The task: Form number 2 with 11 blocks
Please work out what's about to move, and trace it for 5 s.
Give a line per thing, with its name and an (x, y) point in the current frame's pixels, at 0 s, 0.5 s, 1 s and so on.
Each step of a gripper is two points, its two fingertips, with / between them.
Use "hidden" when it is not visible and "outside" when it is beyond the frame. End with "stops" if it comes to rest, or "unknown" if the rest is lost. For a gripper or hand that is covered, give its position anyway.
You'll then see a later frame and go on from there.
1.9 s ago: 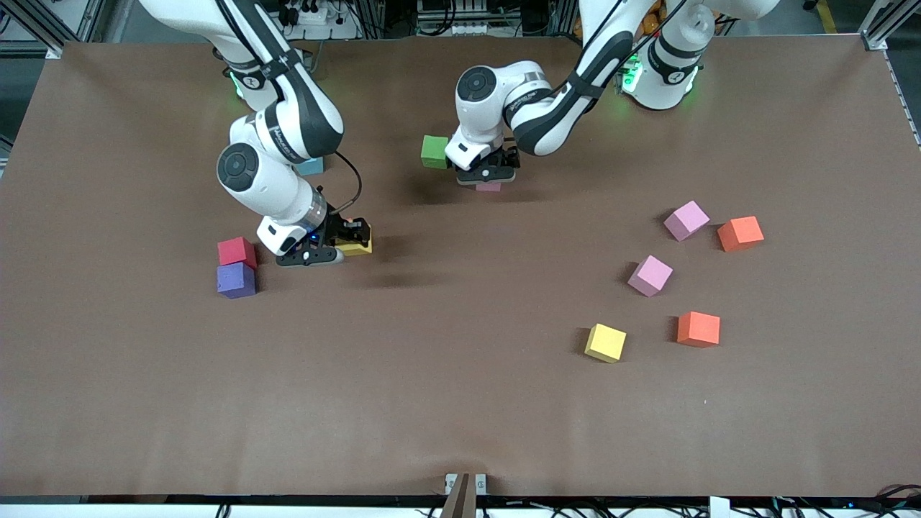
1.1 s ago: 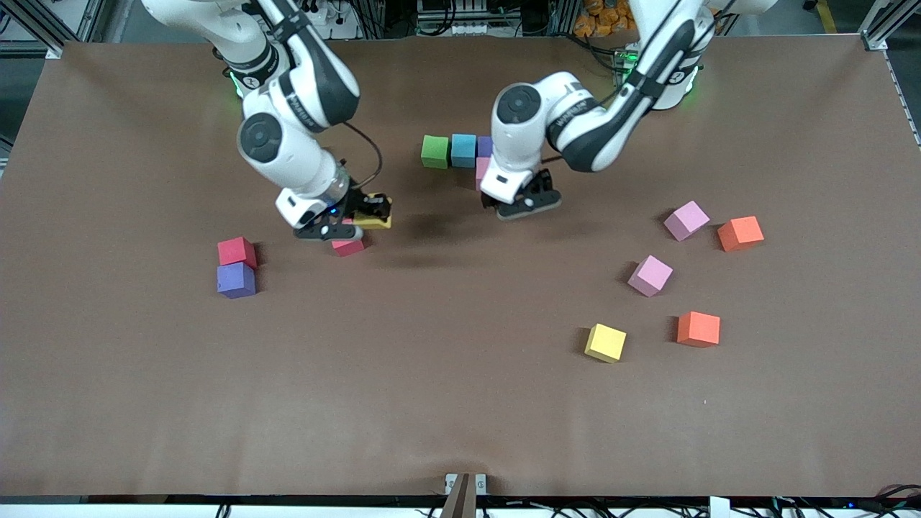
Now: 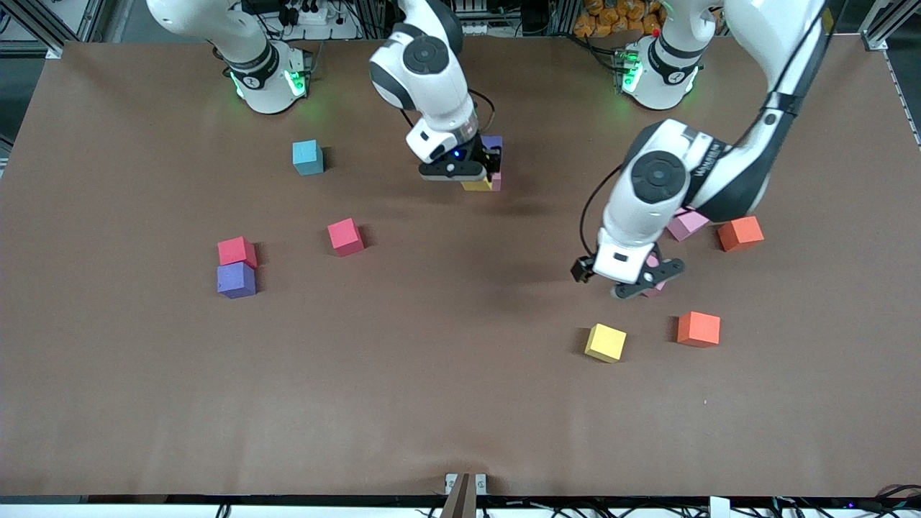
yellow block: (476, 177) (493, 187) (489, 191) stops
robot's left gripper: (586, 279)/(624, 262) (610, 291)/(649, 275) (611, 305)/(646, 284) (603, 330)/(629, 301) (614, 347)/(637, 315) (610, 357)/(627, 322) (609, 357)/(625, 321) (606, 358)/(622, 323) stops
robot's right gripper: (465, 180)/(489, 180) (482, 193)/(507, 192) (478, 197)/(501, 196) (477, 200)/(500, 199) (477, 200)/(501, 199) (477, 201)/(501, 200) (475, 202)/(502, 201) (474, 203)/(506, 202) (453, 197)/(494, 196) (372, 198)/(414, 192) (317, 228)/(356, 214)

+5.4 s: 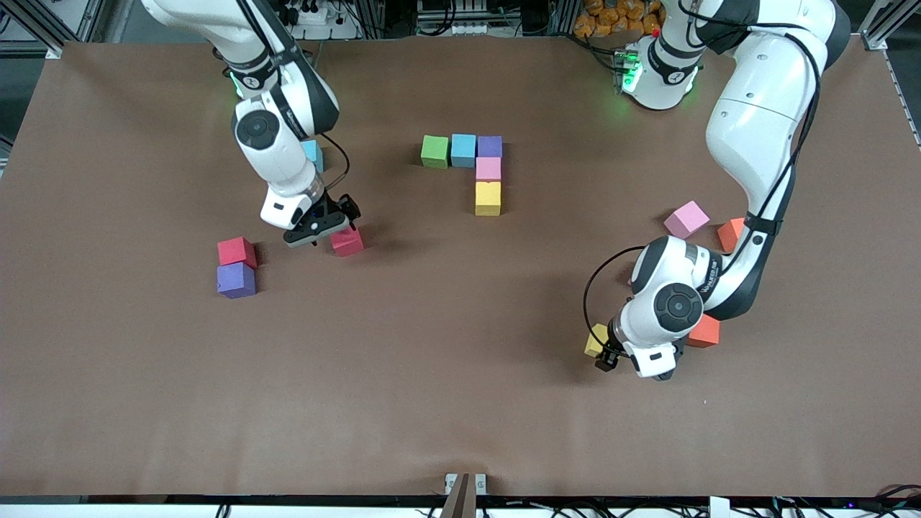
yellow block: (606, 342) (603, 340) (565, 328) (511, 288) (468, 249) (452, 220) (448, 204) (448, 200) (449, 197) stops
red block: (345, 237) (347, 237) (351, 237) (354, 237) (360, 233) (370, 229) (370, 230) stops
robot's left gripper: (601, 358)/(616, 325) (602, 353)/(612, 332) (565, 342)/(572, 320) (503, 300)/(505, 277) (471, 259)/(467, 236) (451, 230)/(447, 208) (448, 206)/(446, 186) (448, 212)/(446, 192) (448, 204)/(447, 185) (455, 204)/(455, 185) (456, 205)/(456, 186)
robot's right gripper: (315, 242)/(351, 229) (323, 244)/(358, 230) (339, 240)/(361, 231) (334, 243)/(356, 234) (351, 232)/(373, 224) (358, 228)/(380, 222) (355, 233)/(375, 219) (350, 240)/(366, 224) stops

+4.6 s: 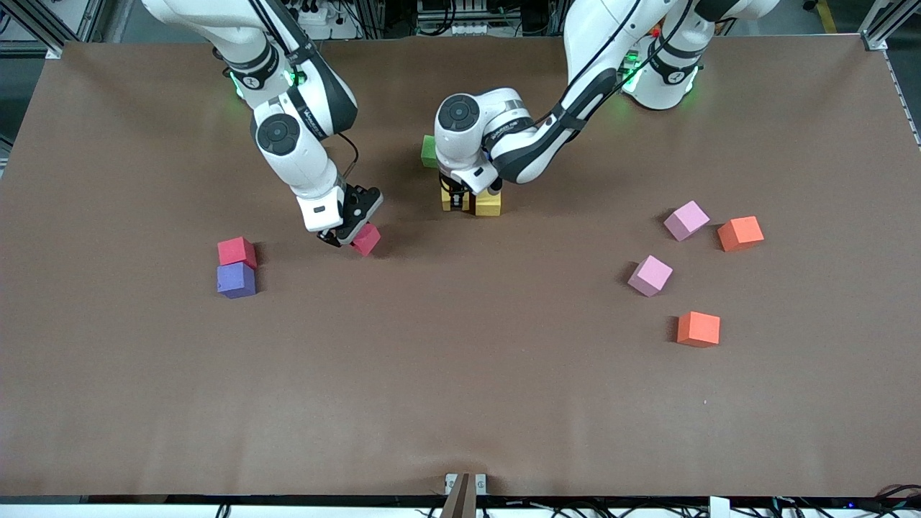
red block: (363, 237) (366, 234) (373, 227) (377, 219) (378, 218) (380, 216) (372, 221) (357, 223) (343, 224) (331, 224) (360, 205)
robot's left gripper: (456, 204)/(456, 185) (457, 205)/(457, 186) (458, 207)/(458, 188) (461, 210)/(461, 191) (462, 210)/(462, 191) (463, 211)/(463, 189) (463, 215)/(463, 183) (458, 213)/(459, 180) (450, 205)/(452, 172) (471, 224)/(472, 189) (503, 257)/(509, 221)
robot's right gripper: (351, 243)/(365, 225) (354, 241)/(368, 223) (362, 233)/(374, 215) (370, 225)/(378, 206) (375, 223)/(380, 204) (377, 222)/(381, 203) (369, 227)/(375, 207) (355, 229)/(362, 210) (330, 234)/(338, 214) (315, 234)/(323, 214) (355, 213)/(359, 193)

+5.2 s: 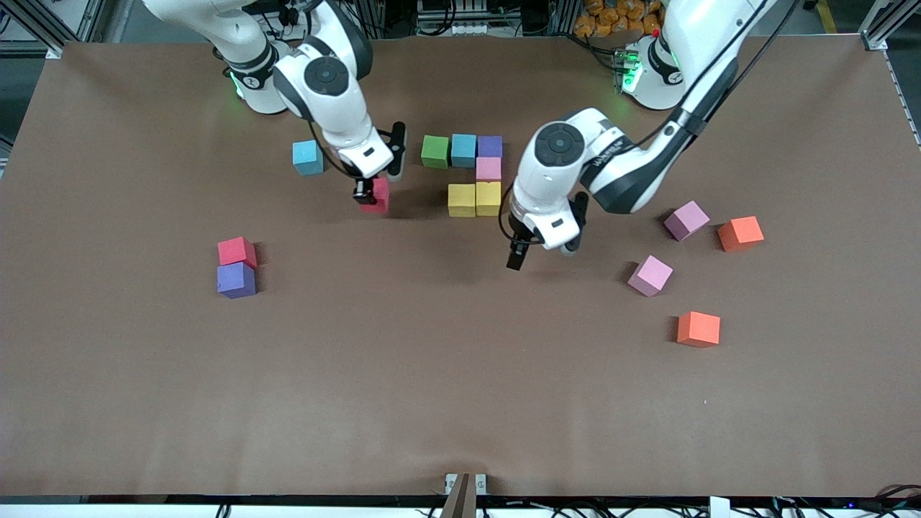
red block: (374, 196) (412, 194) (425, 191) (429, 191) (429, 195) (429, 197) (430, 198) stops
robot's left gripper: (513, 264)/(522, 228) (553, 282)/(574, 250) (606, 297)/(636, 271) (639, 285)/(679, 273) (652, 271)/(694, 274) (649, 258)/(687, 274) (648, 256)/(681, 280) (640, 259)/(673, 282) (643, 263)/(677, 286) (637, 266)/(671, 287) (640, 270)/(671, 290)
robot's right gripper: (371, 203)/(374, 183) (411, 203)/(412, 183) (424, 198)/(424, 179) (428, 198)/(428, 179) (428, 203)/(428, 184) (427, 204)/(427, 185) (428, 205)/(428, 186) (430, 207)/(430, 188) stops

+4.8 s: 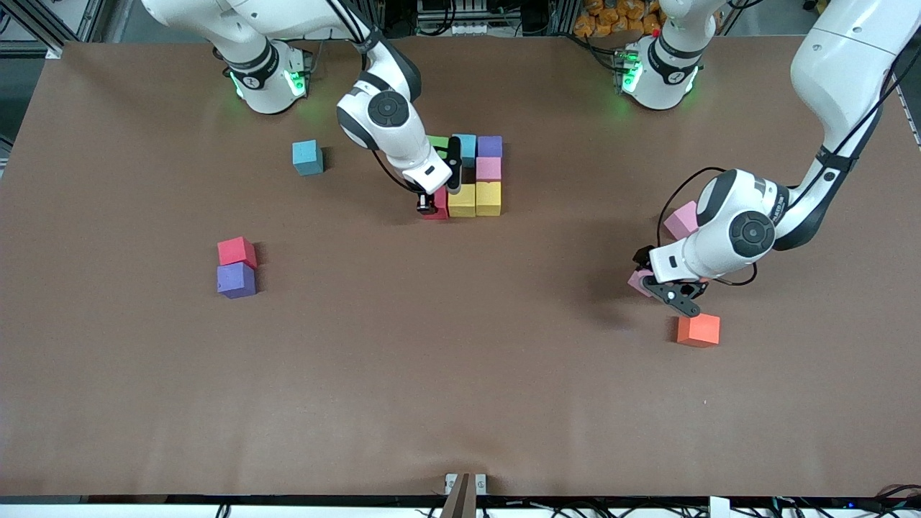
pink block: (651, 276) (646, 278) (636, 283) (610, 285) (574, 282) (550, 270) (512, 254) hidden hidden hidden hidden
robot's left gripper: (640, 269)/(673, 290) (641, 273)/(664, 288) (621, 278)/(641, 288) (616, 285)/(639, 292) (564, 277)/(588, 278) (535, 267)/(559, 265) (497, 249)/(520, 244) (463, 257)/(486, 253) (442, 253)/(464, 250) (435, 245)/(458, 243) (434, 242)/(456, 241)
robot's right gripper: (433, 211)/(434, 192) (432, 212)/(434, 193) (433, 213)/(435, 192) (434, 214)/(436, 191) (430, 220)/(433, 196) (420, 217)/(423, 193) (366, 217)/(375, 192) (269, 241)/(289, 219) (197, 272)/(229, 251) (200, 301)/(232, 284) (210, 296)/(241, 282)

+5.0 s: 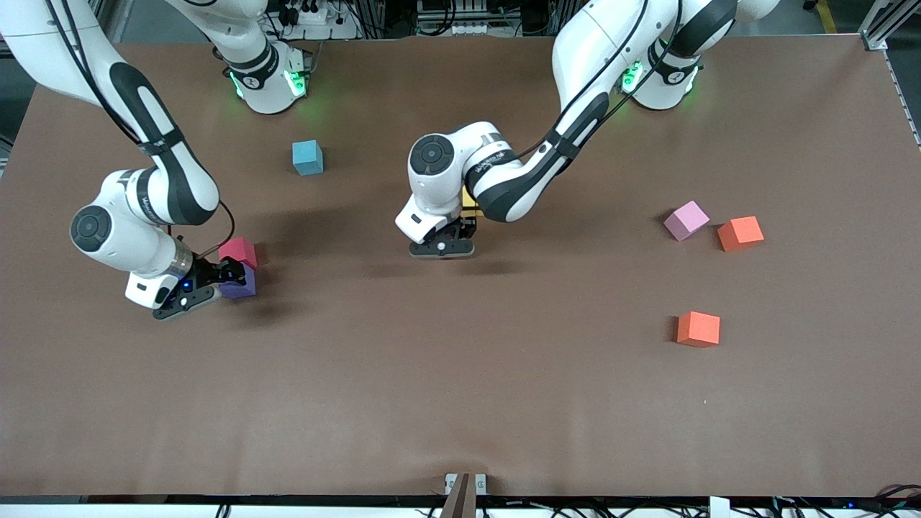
purple block: (236, 281) (235, 282) (235, 284) (244, 284) (262, 281) (274, 279) (293, 274) (327, 266) (370, 253) (419, 243) (439, 252)
robot's left gripper: (434, 242)/(456, 241) (430, 236)/(452, 236) (427, 230)/(449, 231) (424, 230)/(445, 230) (422, 231)/(444, 231) (422, 231)/(446, 231) (412, 232)/(449, 232) (443, 241)/(486, 236) (537, 271)/(583, 258) (617, 304)/(659, 284) (676, 341)/(715, 322)
robot's right gripper: (210, 296)/(241, 282) (218, 287)/(248, 274) (222, 287)/(243, 278) (221, 286)/(241, 277) (251, 281)/(272, 273) (259, 280)/(279, 272) (268, 278)/(289, 271) (295, 271)/(317, 265) (365, 247)/(387, 244) (408, 235)/(430, 233) (429, 249)/(450, 247)

